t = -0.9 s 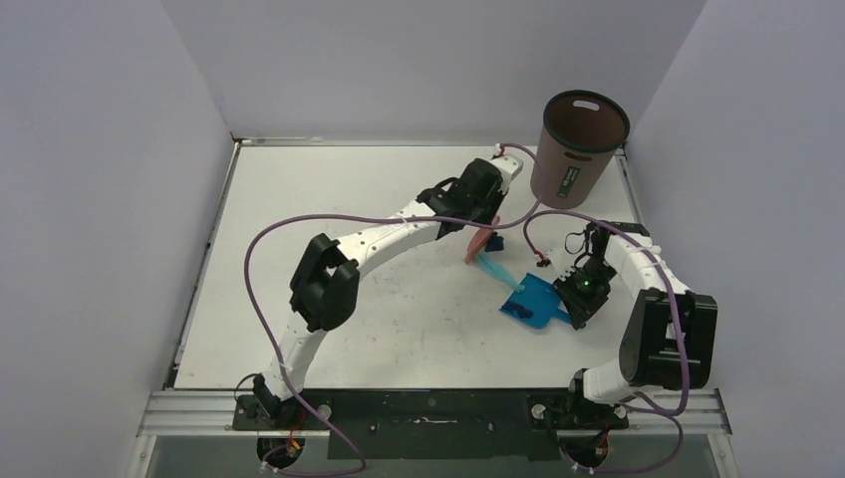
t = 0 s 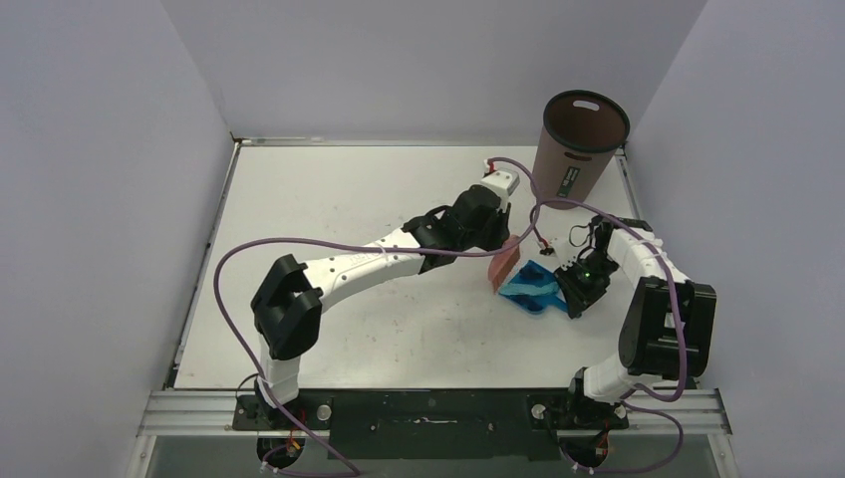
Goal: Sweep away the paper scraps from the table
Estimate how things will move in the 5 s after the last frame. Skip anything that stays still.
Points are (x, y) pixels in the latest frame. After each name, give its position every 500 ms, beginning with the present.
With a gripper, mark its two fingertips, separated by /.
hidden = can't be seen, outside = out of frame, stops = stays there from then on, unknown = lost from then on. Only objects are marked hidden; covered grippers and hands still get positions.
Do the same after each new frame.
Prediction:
pink hand brush: (503, 257) (474, 259) (434, 270) (409, 282) (390, 282) (381, 281) (379, 280) (380, 280) (379, 279) (386, 277) (406, 287)
blue dustpan: (536, 289) (545, 285) (546, 271) (529, 213) (546, 136) (599, 90) (620, 88) (626, 92) (621, 91) (546, 183) (500, 266)
light blue paper strip: (531, 288) (538, 285) (539, 271) (519, 214) (538, 138) (588, 90) (598, 99) hidden hidden hidden hidden
dark blue paper scrap: (532, 276) (535, 269) (530, 254) (510, 198) (528, 120) (582, 74) (609, 74) hidden hidden hidden hidden
small dark paper scrap: (533, 302) (541, 300) (541, 285) (523, 230) (539, 154) (591, 106) (614, 102) hidden hidden hidden hidden
robot's left gripper: (507, 233)/(509, 233) (487, 233)/(488, 234) (429, 248)/(430, 249) (408, 259)/(409, 260) (390, 258)/(392, 258) (381, 255)/(383, 255) (380, 254)/(382, 255) (380, 254)/(382, 255) (380, 254)/(381, 255) (379, 251)/(380, 251) (400, 253)/(401, 253)
robot's right gripper: (570, 316)/(573, 314) (580, 321)/(582, 319) (583, 301)/(585, 298) (566, 245)/(569, 242) (571, 179)/(575, 177) (620, 129)/(625, 128) (653, 130)/(659, 128) (644, 144)/(647, 141) (651, 138)/(655, 135) (581, 201)/(585, 197) (537, 304)/(539, 300)

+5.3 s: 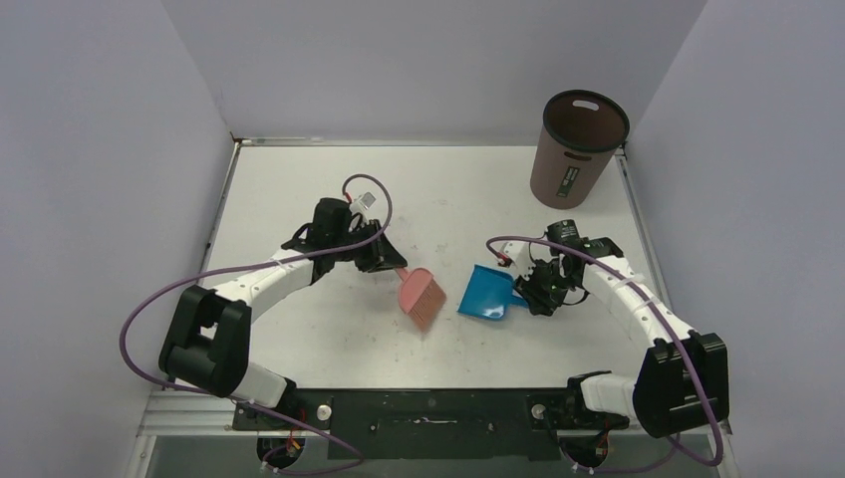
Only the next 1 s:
robot's left gripper: (404, 264)/(406, 263) (371, 261)/(390, 260) (348, 245)/(386, 254)
robot's right gripper: (531, 312)/(535, 305) (522, 299)/(543, 274) (526, 258)/(559, 247)

